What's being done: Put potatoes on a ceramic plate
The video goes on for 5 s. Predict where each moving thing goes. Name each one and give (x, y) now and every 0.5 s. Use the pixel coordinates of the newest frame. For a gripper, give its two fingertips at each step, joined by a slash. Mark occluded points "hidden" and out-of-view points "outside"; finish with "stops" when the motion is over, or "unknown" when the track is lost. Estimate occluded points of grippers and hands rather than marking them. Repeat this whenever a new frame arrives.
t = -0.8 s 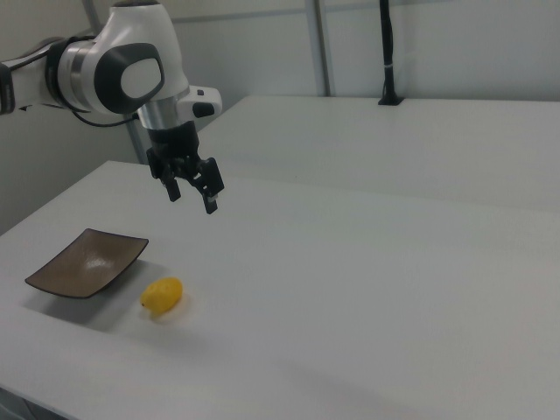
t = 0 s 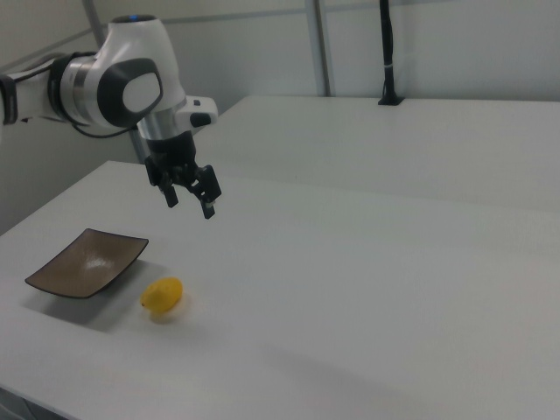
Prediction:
yellow potato: (162, 296) (162, 296) (162, 296) (158, 297) (151, 298) (149, 293) (142, 272) (133, 242) (119, 232) (101, 244) (85, 256)
gripper: (211, 216)/(177, 206) (191, 231)/(158, 222) (179, 259)/(148, 249) (169, 288)/(138, 278) (169, 298)/(141, 290) (167, 300)/(146, 294) (173, 269)/(152, 263) (168, 229)/(148, 221) (132, 229)/(112, 221) (111, 244)/(91, 237) (114, 244)/(84, 233)

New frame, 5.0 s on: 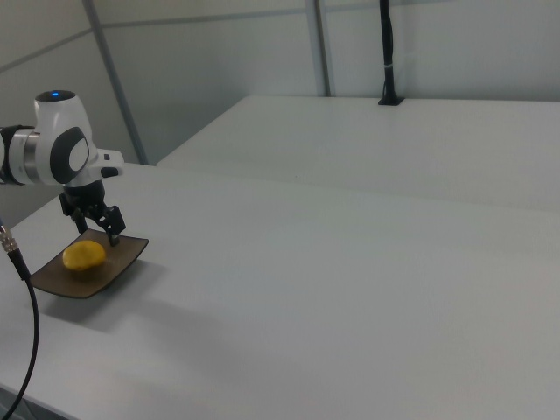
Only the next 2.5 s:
yellow potato: (84, 255) (92, 256) (98, 256) stops
gripper: (114, 245)/(84, 233) (122, 232)/(91, 224) (158, 226)/(128, 225) (203, 221)/(173, 216) (212, 211)/(180, 202) (216, 207)/(185, 197)

